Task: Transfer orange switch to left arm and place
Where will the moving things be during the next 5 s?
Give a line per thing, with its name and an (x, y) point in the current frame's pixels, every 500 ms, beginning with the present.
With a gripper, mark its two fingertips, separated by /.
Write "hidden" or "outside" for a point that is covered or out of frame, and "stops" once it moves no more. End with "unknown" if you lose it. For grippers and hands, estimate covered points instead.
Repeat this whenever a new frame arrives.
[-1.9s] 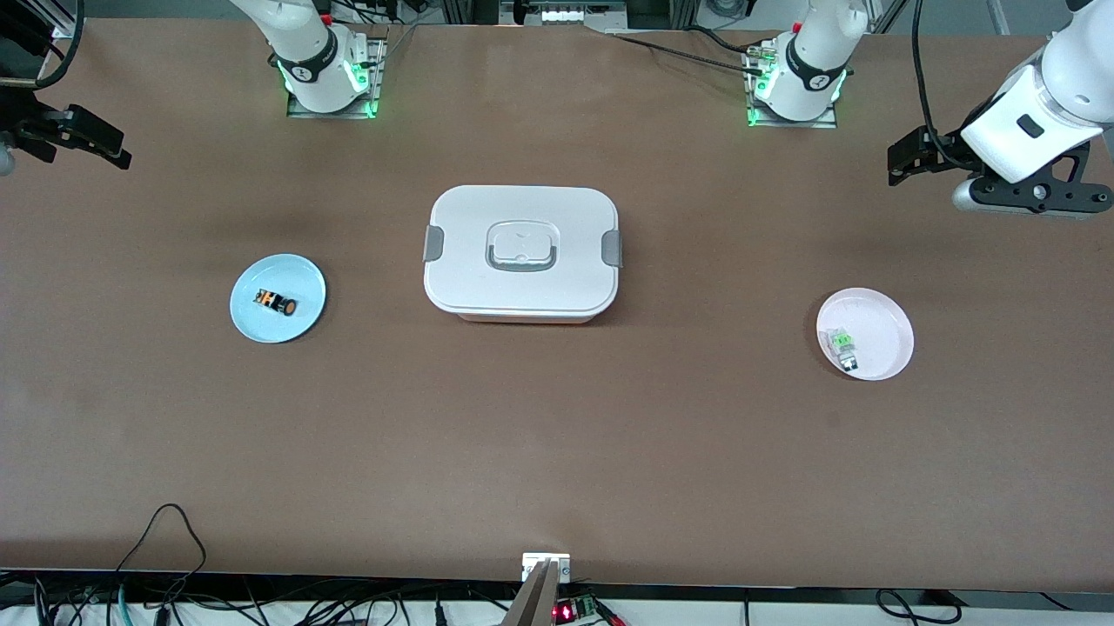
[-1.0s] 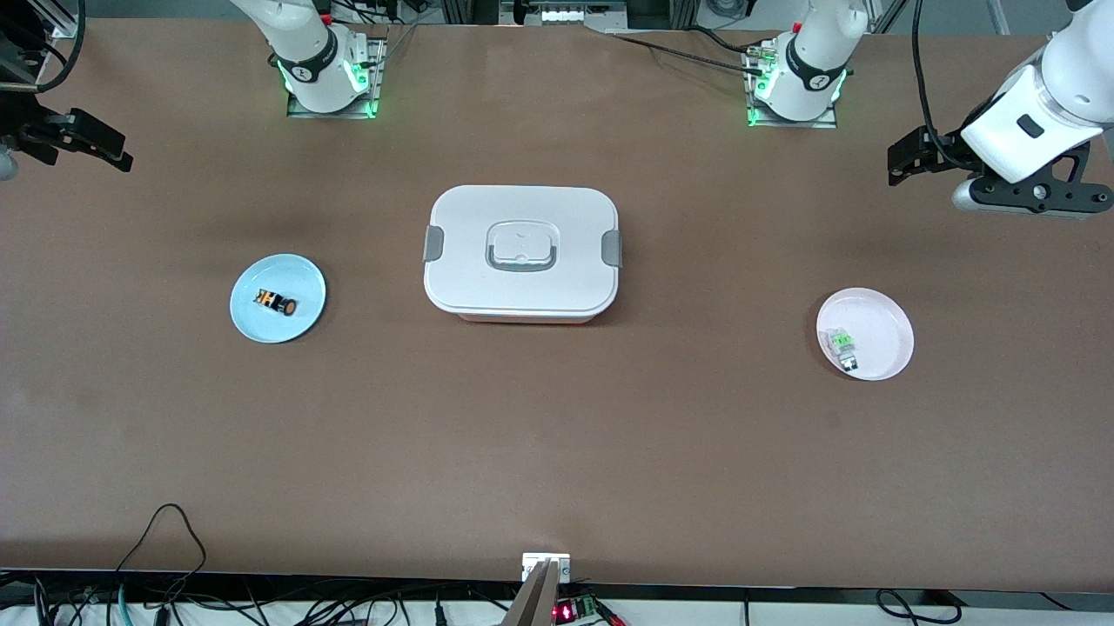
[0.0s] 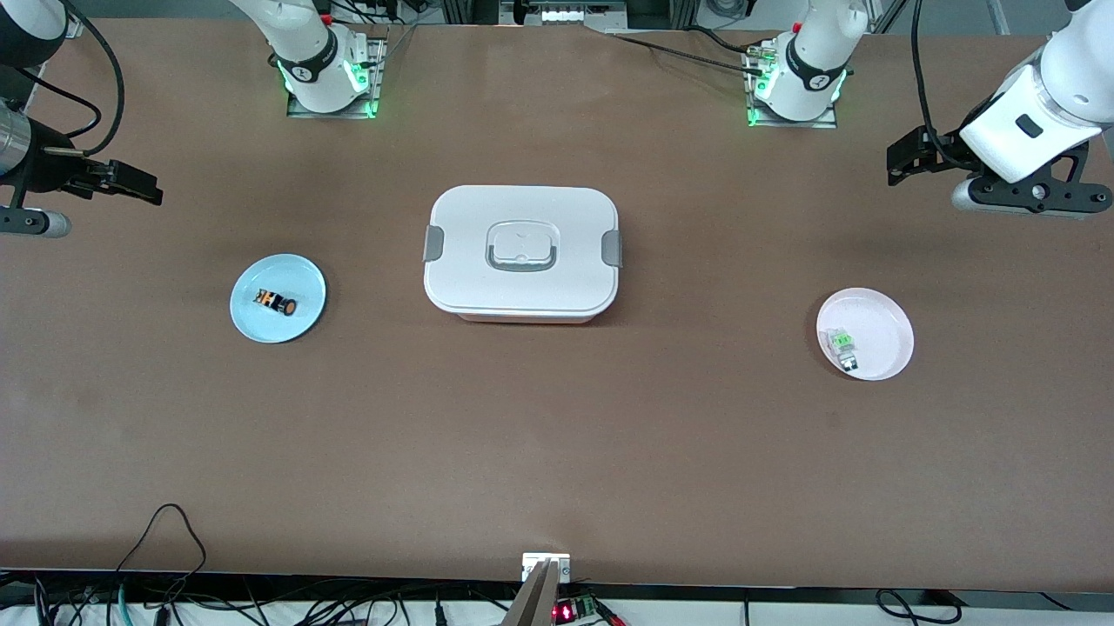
robot's right gripper: (94, 193)/(157, 198) (102, 203)/(164, 208) (124, 239)/(183, 243) (164, 263)/(217, 272) (208, 277)/(257, 283) (231, 290)/(276, 296) (241, 303)/(285, 309) (245, 304)/(289, 310) stops

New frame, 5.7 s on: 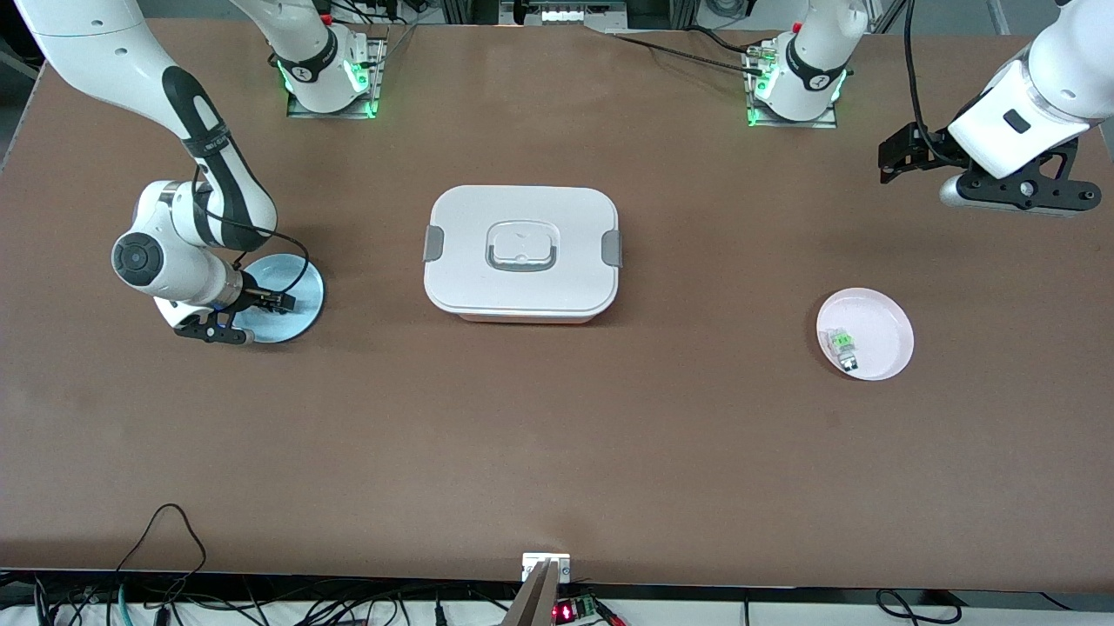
orange and black switch: (275, 303) (252, 297) (234, 293) (224, 292) (215, 291) (219, 286) (282, 266) (366, 245) (437, 245) (506, 245) (527, 245)
robot's left gripper: (884, 177)/(956, 185) (884, 177)/(956, 185) (884, 177)/(956, 185) (884, 177)/(956, 185) (885, 178)/(957, 185) (846, 159)/(907, 172) (840, 161)/(896, 175) (825, 157)/(869, 172) (800, 178)/(822, 190) (761, 221)/(759, 227) (743, 239)/(721, 241)
robot's right gripper: (255, 301)/(287, 306) (238, 298)/(273, 302) (206, 295)/(245, 297) (214, 299)/(258, 296) (212, 298)/(258, 292) (199, 300)/(248, 282) (289, 281)/(331, 247) (352, 273)/(383, 226) (427, 283)/(454, 230) (504, 277)/(527, 225) (528, 276)/(549, 222)

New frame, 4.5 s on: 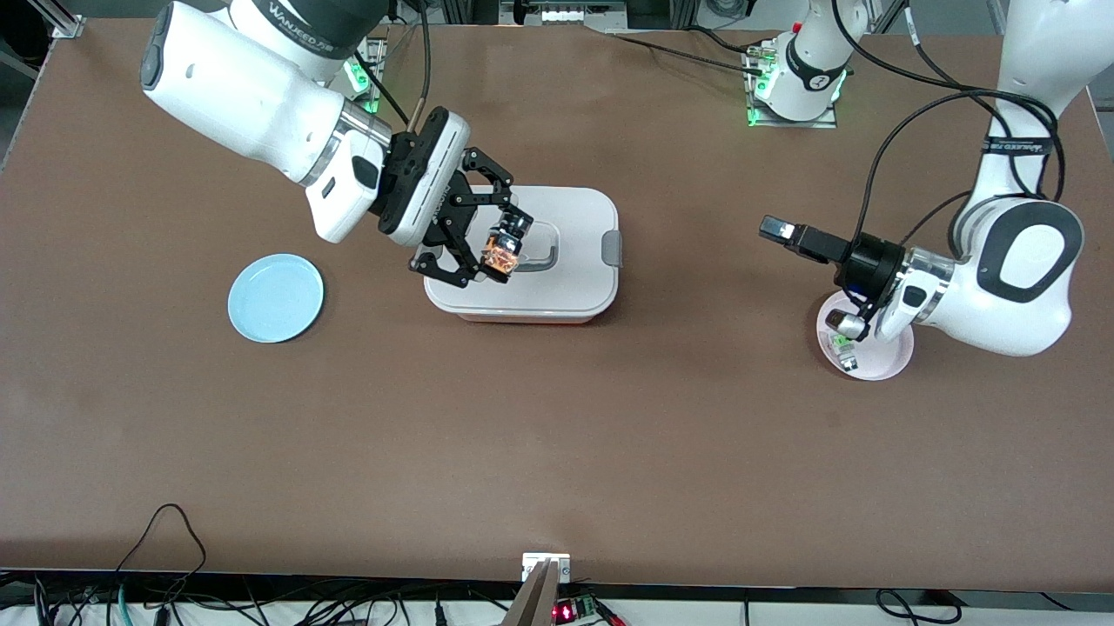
orange and black switch: (505, 245) (526, 245) (555, 228) (572, 222) (588, 218) (595, 214) (594, 226) (597, 227) (601, 226) (619, 243) (672, 266)
robot's left gripper: (762, 219)/(761, 226) (745, 238)/(723, 240) (662, 243)/(647, 248) (668, 247)/(643, 256) (631, 236)/(606, 248) (603, 221)/(586, 235) (586, 214)/(579, 221) (593, 215)/(585, 222) (595, 215)/(588, 223) (604, 226)/(602, 234) (668, 262)/(671, 271)
robot's right gripper: (503, 278)/(525, 226) (526, 276)/(548, 223) (558, 261)/(577, 208) (563, 257)/(582, 203) (587, 251)/(605, 198) (598, 245)/(616, 193) (593, 256)/(613, 205) (591, 255)/(620, 189) (586, 248)/(619, 180) (529, 275)/(566, 206) (423, 331)/(467, 271)

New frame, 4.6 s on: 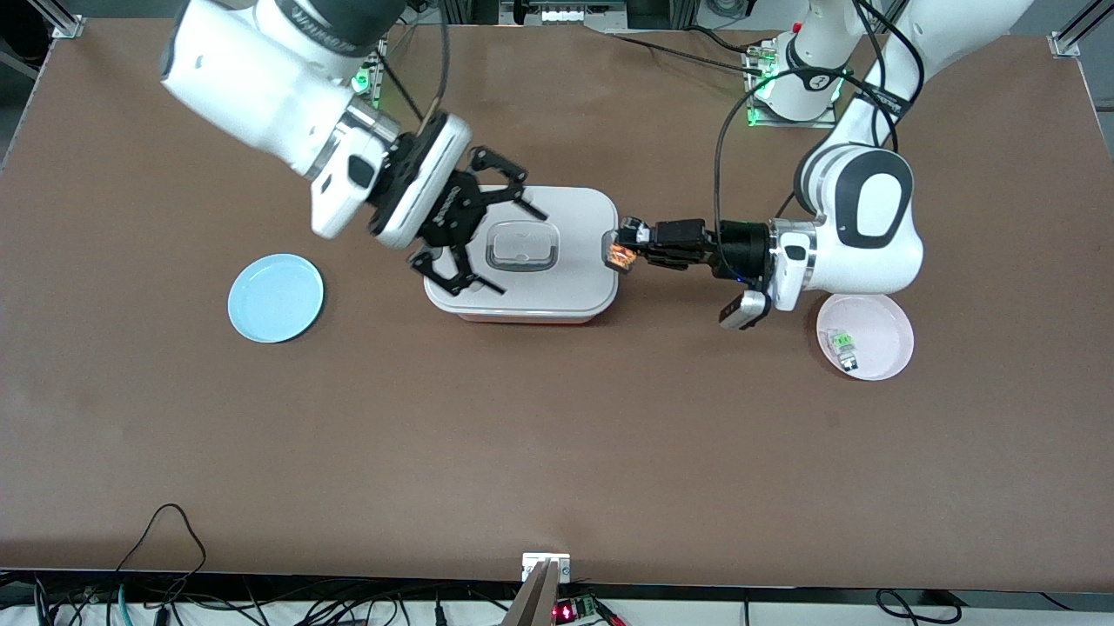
orange and black switch: (625, 249) (689, 272) (750, 292) (785, 297) hidden (895, 349) (887, 343) stops
robot's left gripper: (617, 237)/(615, 245) (684, 267)/(689, 275) (738, 283)/(749, 294) (798, 295)/(807, 310) (874, 325)/(879, 342) (894, 341)/(898, 358) (883, 335)/(885, 352) (881, 319)/(885, 363) (899, 307)/(914, 355) (911, 299)/(949, 340) (922, 265)/(979, 297)
robot's right gripper: (504, 288)/(542, 221) (392, 347)/(438, 293) (304, 361)/(351, 332) (244, 329)/(299, 319) (148, 270)/(211, 273) (84, 256)/(150, 260) (97, 242)/(161, 246) (105, 233)/(169, 237) (92, 233)/(158, 237) stops

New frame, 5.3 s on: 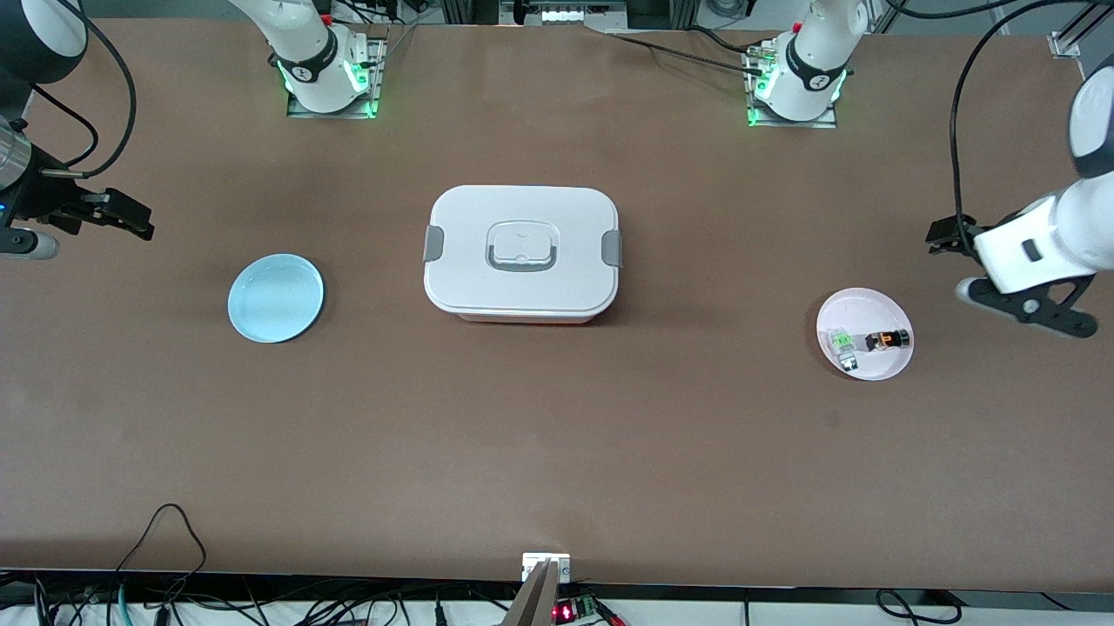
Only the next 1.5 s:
robot's left gripper: (934, 248)/(1001, 271) (940, 232)/(1007, 242) (922, 217)/(993, 223) (918, 211)/(988, 217)

